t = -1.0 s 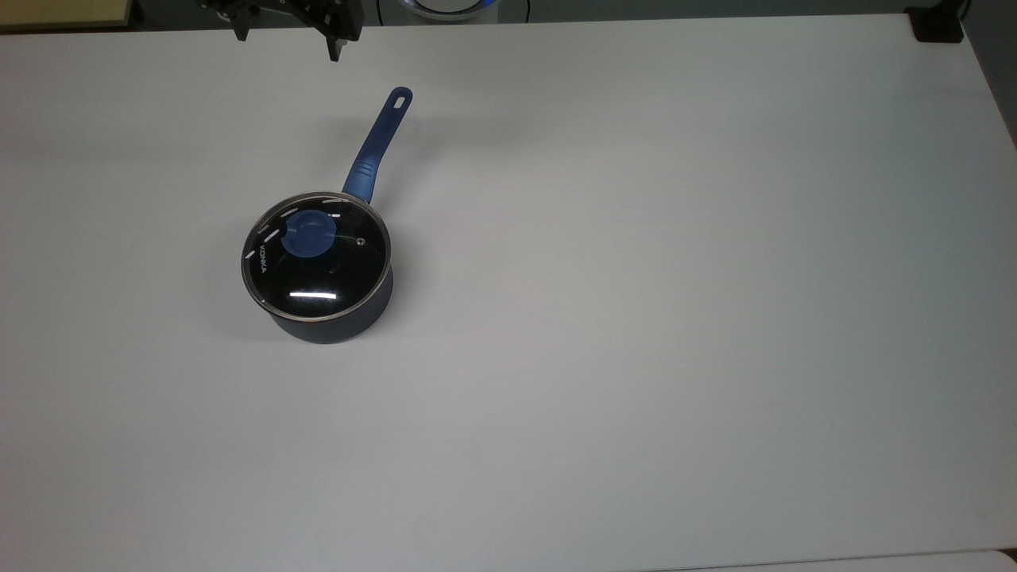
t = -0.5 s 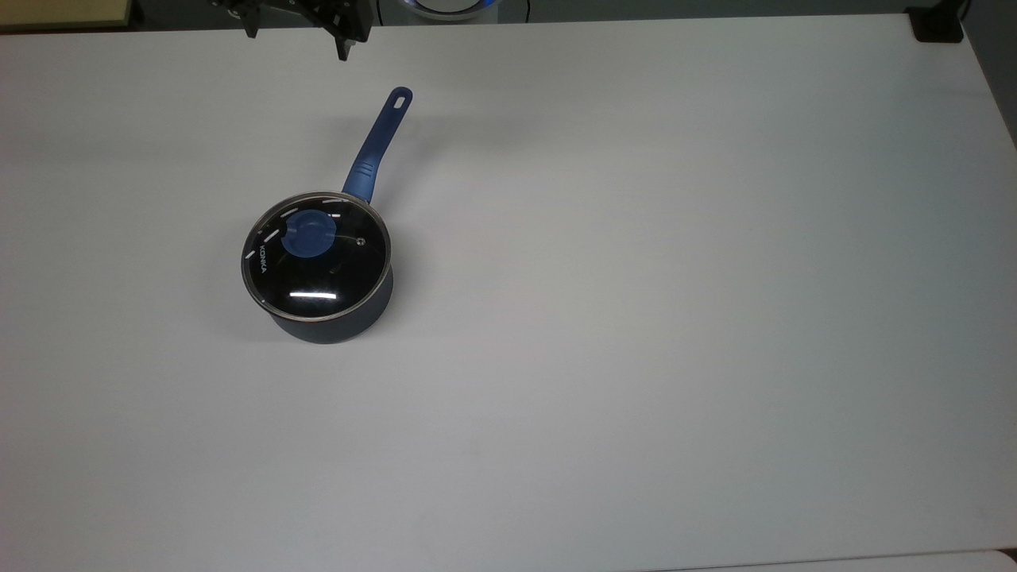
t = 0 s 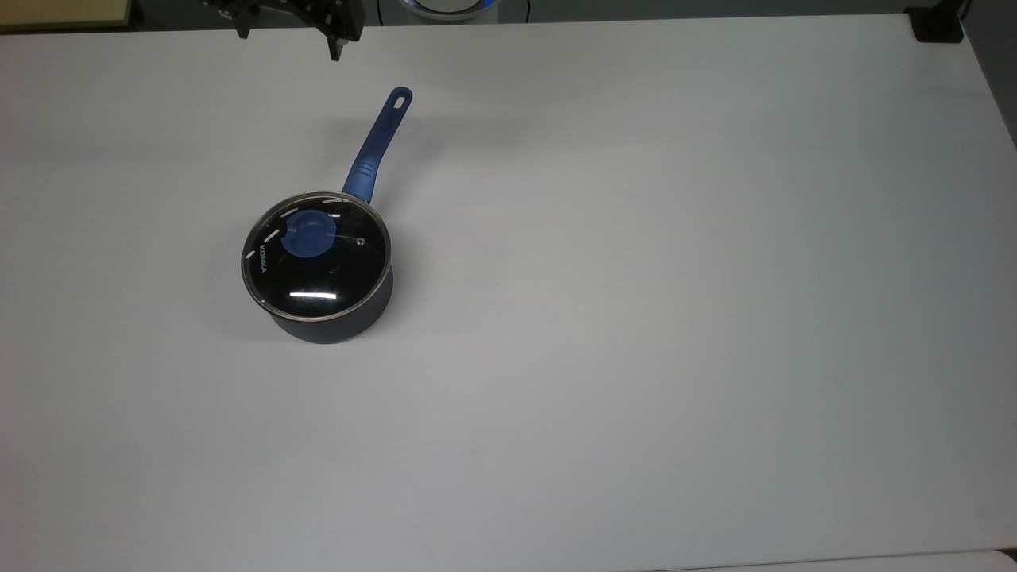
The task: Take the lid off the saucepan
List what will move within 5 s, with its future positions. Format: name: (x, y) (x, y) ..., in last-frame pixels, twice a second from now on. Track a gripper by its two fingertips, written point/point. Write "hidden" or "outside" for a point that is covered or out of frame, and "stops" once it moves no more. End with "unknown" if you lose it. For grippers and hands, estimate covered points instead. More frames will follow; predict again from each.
glass lid with blue knob: (316, 254) (316, 254) (316, 254) (316, 254) (316, 254) (316, 254) (316, 254) (316, 254) (317, 254) (306, 247) (330, 237)
gripper: (252, 35)/(335, 55) (243, 78)/(324, 97) (240, 142)/(322, 158) (255, 206)/(333, 220) (266, 239)/(342, 253) (267, 242)/(342, 252) (278, 232)/(349, 238) (288, 232)/(348, 237) (293, 234)/(341, 238) (282, 227)/(332, 231) (288, 217)/(339, 221)

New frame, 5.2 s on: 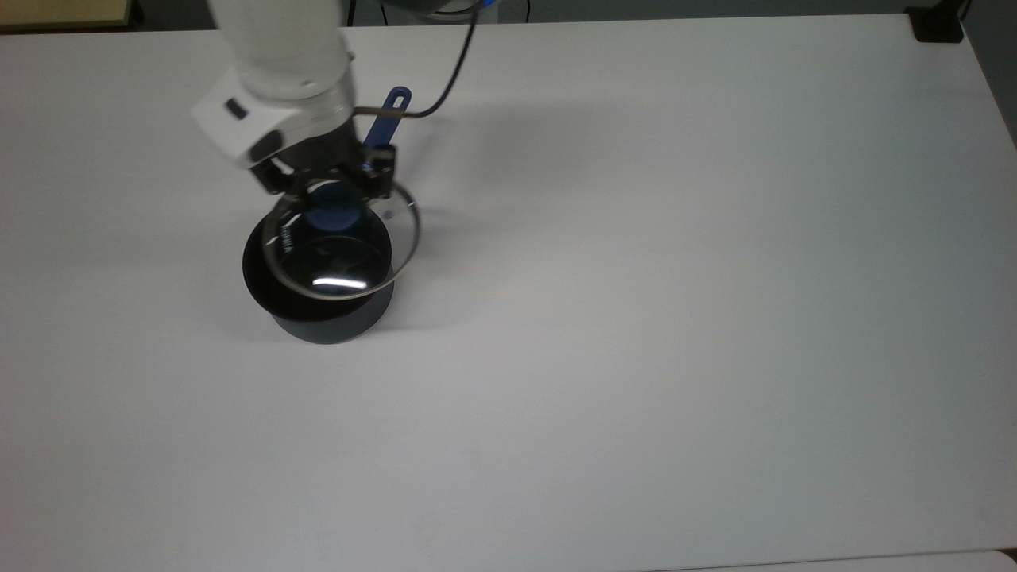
glass lid with blue knob: (342, 234) (441, 198) (513, 169) (526, 164) (533, 173) (538, 180) (539, 184) stops
gripper: (313, 209)/(365, 211) (417, 179)/(468, 173) (500, 145)/(546, 135) (499, 143)/(542, 134) (514, 154)/(556, 146) (522, 163)/(563, 156) (524, 168)/(564, 160) (524, 170)/(565, 163) (522, 171)/(569, 162) (491, 161)/(560, 154) (417, 115)/(496, 117)

